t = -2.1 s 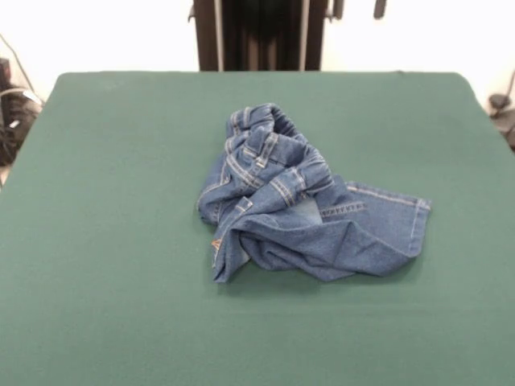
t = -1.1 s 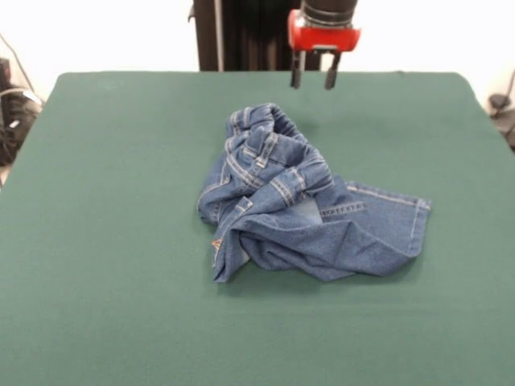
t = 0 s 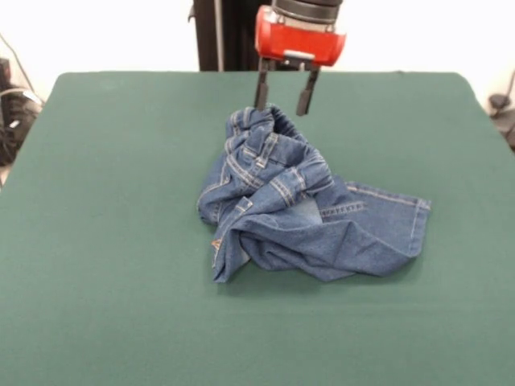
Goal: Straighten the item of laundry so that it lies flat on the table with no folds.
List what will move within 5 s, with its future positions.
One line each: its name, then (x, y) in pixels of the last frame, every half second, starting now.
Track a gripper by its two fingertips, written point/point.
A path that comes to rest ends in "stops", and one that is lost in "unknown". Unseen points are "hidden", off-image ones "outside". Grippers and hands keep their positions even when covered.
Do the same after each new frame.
red robot gripper: (259, 109)/(301, 114) (237, 120)/(284, 128) (205, 137)/(253, 147) (212, 144)/(257, 153) (222, 118)/(266, 127) (231, 96)/(278, 103) (246, 90)/(293, 96) (256, 103)/(302, 110) (256, 131)/(299, 139) (257, 157)/(298, 163) (259, 170)/(299, 175)

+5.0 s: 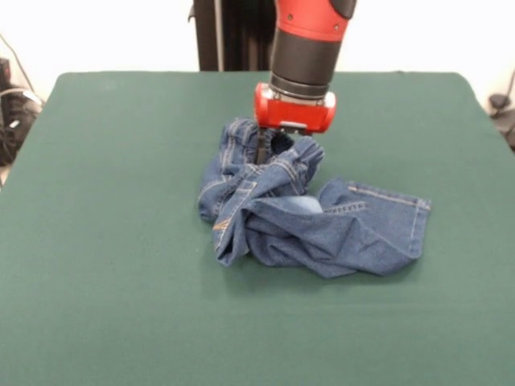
blue denim jeans: (299, 206) (299, 206) (300, 202) (305, 185) (311, 154) (326, 124) (365, 99) (406, 81) (443, 73) (464, 79) (478, 92)
red robot gripper: (259, 170)/(299, 175) (265, 165)/(286, 169) (263, 148)/(284, 153) (261, 96)/(284, 102) (263, 43)/(288, 48) outside outside outside outside outside outside

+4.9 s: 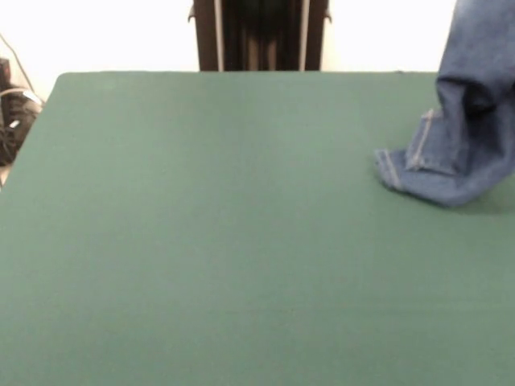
blue denim jeans: (476, 90) (483, 98) (489, 103) (494, 107) (493, 113) (499, 121) hidden hidden hidden hidden hidden

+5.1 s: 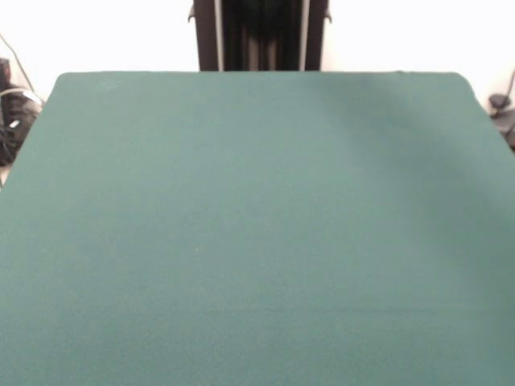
blue denim jeans: hidden hidden hidden hidden hidden hidden hidden hidden hidden (505, 167) (490, 205)

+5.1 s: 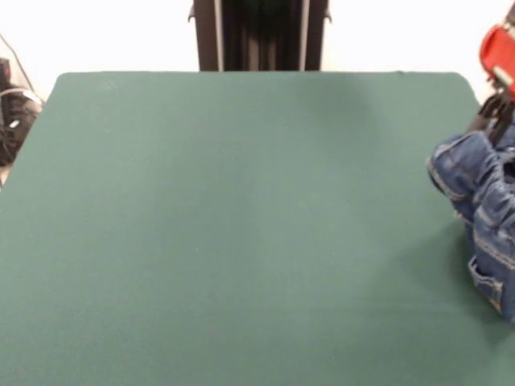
blue denim jeans: (488, 209) (476, 213) (456, 208) (431, 200) (402, 204) (382, 212) (376, 214) (365, 217) (329, 223) (296, 224) (278, 225)
red robot gripper: (468, 139)/(484, 149) (419, 150)/(430, 162) (362, 142)/(368, 153) (308, 123)/(312, 134) (249, 128)/(253, 139) (216, 141)/(220, 153) (210, 145)/(214, 157) (197, 147)/(200, 159) (145, 146)/(147, 158) (100, 142)/(101, 155) (74, 135)/(75, 152)

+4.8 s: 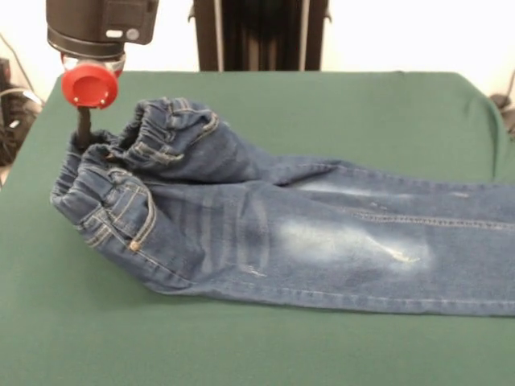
blue denim jeans: (283, 223) (274, 227) stops
red robot gripper: (84, 140)/(85, 152) (66, 131)/(67, 153) (67, 127)/(72, 151) (89, 137)/(103, 162) (122, 160)/(141, 186) (151, 178)/(175, 206) (198, 197)/(226, 224) (215, 199)/(243, 225) (211, 186)/(237, 213) (194, 164)/(218, 189) (160, 155)/(181, 179)

